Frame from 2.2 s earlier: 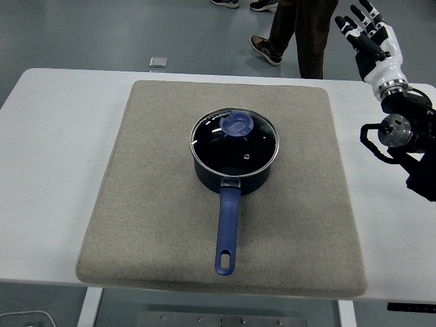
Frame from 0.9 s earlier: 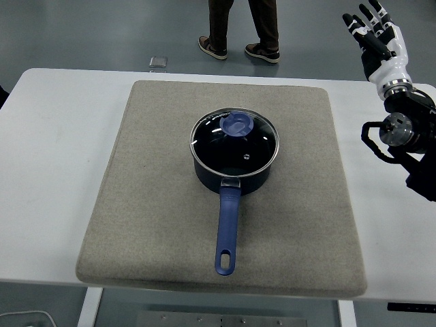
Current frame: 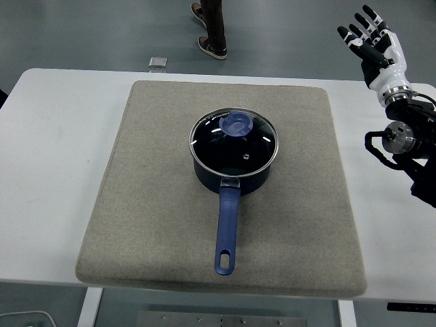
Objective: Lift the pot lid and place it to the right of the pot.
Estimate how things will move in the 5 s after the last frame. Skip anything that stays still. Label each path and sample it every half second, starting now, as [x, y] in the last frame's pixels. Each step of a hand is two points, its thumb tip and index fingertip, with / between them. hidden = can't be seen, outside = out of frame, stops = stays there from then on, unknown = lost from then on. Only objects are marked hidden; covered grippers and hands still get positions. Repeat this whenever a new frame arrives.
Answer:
white and black robot hand: [350, 46]/[339, 29] [349, 46]/[338, 29] [316, 25]/[322, 15] [305, 8]/[295, 0] [249, 41]/[214, 6] [225, 93]/[168, 45] [230, 125]/[168, 97] [244, 135]/[186, 116] [249, 136]/[191, 119] [252, 137]/[195, 122] [255, 137]/[199, 121]

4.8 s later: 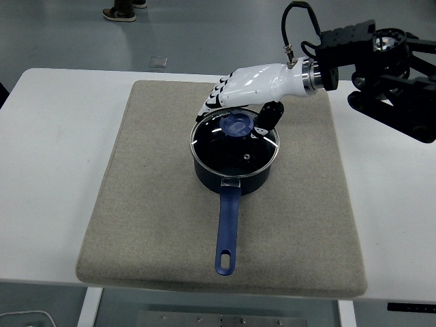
glass pot lid with blue knob: [234, 142] [234, 142] [234, 142] [234, 142] [233, 141] [231, 140] [232, 139] [231, 133] [239, 113] [255, 89] [283, 68]
white and black robot hand: [253, 136]/[197, 121] [257, 137]/[201, 122] [256, 137]/[201, 123] [251, 138]/[196, 124] [249, 139]/[210, 128] [243, 138]/[212, 132] [243, 137]/[212, 130] [242, 131]/[210, 124] [249, 112]/[223, 108] [259, 90]/[241, 84] [283, 69]/[269, 62]

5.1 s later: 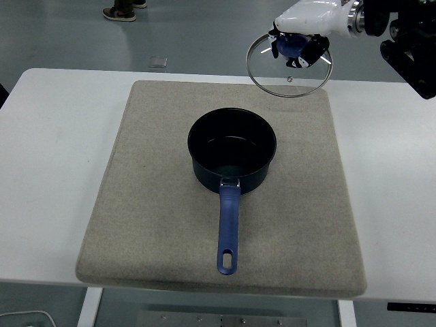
glass pot lid with blue knob: [290, 64] [315, 79] [309, 118] stops
white and black robot hand: [289, 65]/[275, 57] [309, 79]/[300, 74] [317, 91]/[305, 89] [316, 98]/[304, 96] [317, 108]/[306, 107] [314, 80]/[300, 70] [294, 46]/[276, 2] outside [328, 1]/[335, 0] [324, 6]/[336, 3] [328, 17]/[334, 10]

